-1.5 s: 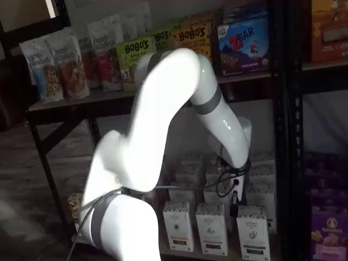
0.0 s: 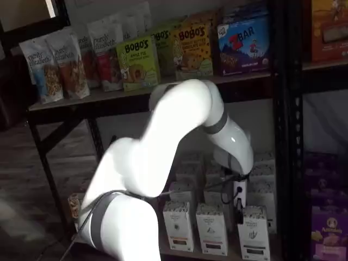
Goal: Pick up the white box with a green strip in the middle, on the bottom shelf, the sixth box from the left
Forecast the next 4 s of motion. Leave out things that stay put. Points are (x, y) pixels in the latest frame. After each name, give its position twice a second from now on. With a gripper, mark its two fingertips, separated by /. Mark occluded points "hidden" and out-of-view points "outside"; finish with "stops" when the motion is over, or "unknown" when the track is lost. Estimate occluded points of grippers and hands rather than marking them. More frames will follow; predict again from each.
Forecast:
white box with green strip: (253, 234) (253, 234) (253, 233) (253, 233) (252, 233) (250, 234) (239, 238) (231, 238) (220, 233)
gripper: (239, 222)/(240, 205) (243, 225)/(244, 208) (246, 226)/(246, 210) (246, 224)/(246, 212) (245, 223)/(245, 214) (242, 224)/(243, 214) (232, 227)/(233, 217) (223, 227)/(224, 216) (211, 218)/(213, 207)

